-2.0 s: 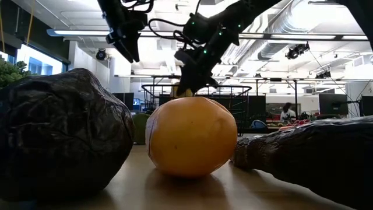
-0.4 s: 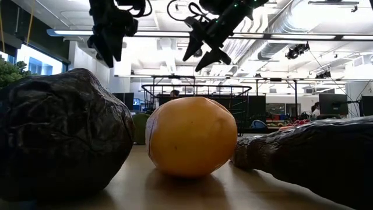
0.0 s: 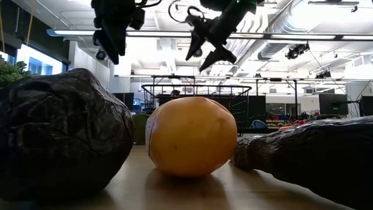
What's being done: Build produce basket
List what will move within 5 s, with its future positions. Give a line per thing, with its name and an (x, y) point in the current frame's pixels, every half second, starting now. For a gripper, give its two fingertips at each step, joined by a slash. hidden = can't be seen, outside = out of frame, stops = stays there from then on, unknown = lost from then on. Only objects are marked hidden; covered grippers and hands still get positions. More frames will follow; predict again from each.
green cucumber: (142, 129) (142, 129) (142, 129) (142, 129) (142, 129) (141, 128) (143, 115) (156, 68) (165, 59) (165, 73) hidden
robot's left gripper: (118, 64)/(123, 57) (125, 72)/(128, 64) (122, 83)/(130, 77) (129, 97)/(137, 91) (139, 109)/(150, 104) (134, 134)/(143, 135) (134, 123)/(136, 123) (151, 74)/(154, 68) (163, 65)/(167, 62) (162, 78)/(164, 76) (160, 86)/(164, 83)
robot's right gripper: (187, 59)/(199, 69) (209, 49)/(223, 58) (218, 50)/(229, 59) (220, 51)/(231, 59) (221, 52)/(232, 60) (223, 53)/(235, 61) (224, 52)/(236, 60) (224, 46)/(239, 55) (224, 47)/(239, 55) (225, 53)/(239, 59) (227, 59)/(240, 64)

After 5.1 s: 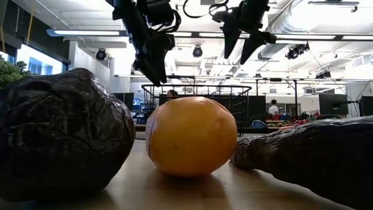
robot's left gripper: (159, 86)/(164, 83) (157, 73)/(162, 67) (142, 46)/(146, 35) (135, 29)/(134, 13) (129, 30)/(131, 12) (117, 7)/outside (104, 5)/outside (103, 16)/outside (103, 17)/outside (104, 16)/outside (107, 13)/outside
robot's right gripper: (226, 59)/(240, 64) (222, 50)/(238, 58) (222, 35)/(242, 47) (228, 19)/(248, 35) (230, 4)/(250, 24) outside outside outside/(203, 21) (170, 16)/(208, 53) (173, 42)/(212, 75) (167, 61)/(213, 97)

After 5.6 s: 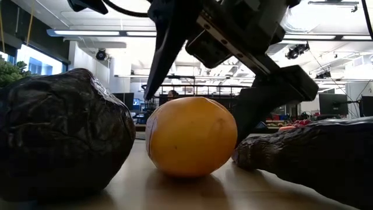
orange oblong vegetable: (191, 137) (187, 132) (183, 128) (177, 116) (165, 82) (172, 58) (193, 59) (209, 80) (214, 93) (216, 99) (217, 105)
robot's right gripper: (153, 97)/(224, 143) (143, 117)/(206, 156) (151, 128)/(187, 149) (155, 112)/(186, 131) (153, 76)/(175, 92) (161, 51)/(175, 64) (182, 46)/(191, 53) (197, 74)/(202, 73) (204, 94)/(206, 92) (205, 96)/(208, 94) (203, 103)/(207, 99)

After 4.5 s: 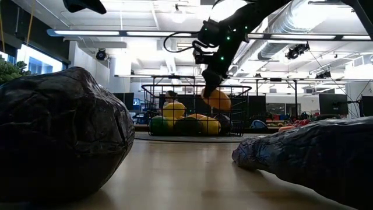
orange oblong vegetable: (216, 99) (217, 105) (219, 113) stops
dark purple wrinkled vegetable: (57, 135) (57, 135) (57, 135) (57, 135) (57, 135) (57, 135) (57, 135) (57, 135) (57, 135) (58, 134) (76, 120)
robot's left gripper: (105, 13)/outside (105, 13)/outside (105, 13)/outside (94, 7)/outside (84, 15)/outside outside (111, 10)/outside (129, 39)/outside (127, 65)/outside (127, 127)/outside (118, 156)/(16, 157)
robot's right gripper: (205, 96)/(208, 94) (203, 103)/(207, 99) (205, 94)/(212, 91) (203, 72)/(214, 73) (213, 70)/(227, 71) (214, 60)/(231, 65) (215, 58)/(234, 64) (216, 58)/(236, 64) (219, 59)/(240, 66) stops

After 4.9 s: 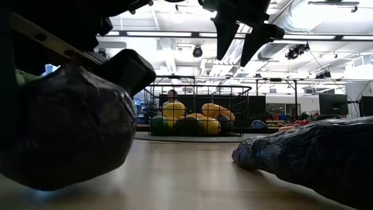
dark purple wrinkled vegetable: (64, 128) (122, 85) (172, 50) (185, 46) (198, 43) (191, 62) (188, 75) (190, 87) (193, 97) (196, 105) (198, 113)
robot's left gripper: (123, 155)/(12, 155) (130, 125)/(61, 108) (192, 65)/(181, 44) (208, 50)/(211, 37) (205, 55)/(212, 47) (194, 70)/(201, 65) (191, 83)/(199, 79) (192, 98)/(200, 96) (194, 96)/(202, 93) (195, 96)/(204, 91) (185, 103)/(196, 99)
robot's right gripper: (220, 60)/(241, 66) (227, 64)/(248, 68) (231, 65)/(251, 67) (233, 50)/(252, 54) (231, 51)/(247, 54) (228, 53)/(244, 56) (227, 53)/(245, 57) stops

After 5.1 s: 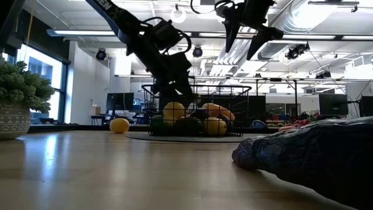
yellow lemon: (174, 110) (163, 112) stops
robot's left gripper: (182, 104)/(192, 100) (179, 88)/(188, 83) (176, 81)/(183, 74) (160, 82)/(168, 73) (159, 60)/(163, 45) (141, 50)/(136, 27) (135, 43)/(121, 14) stops
robot's right gripper: (227, 53)/(246, 60) (229, 46)/(248, 56) (261, 42)/(278, 52) (296, 40)/(307, 47) (318, 29)/(328, 38) (359, 11)/outside outside outside outside outside outside

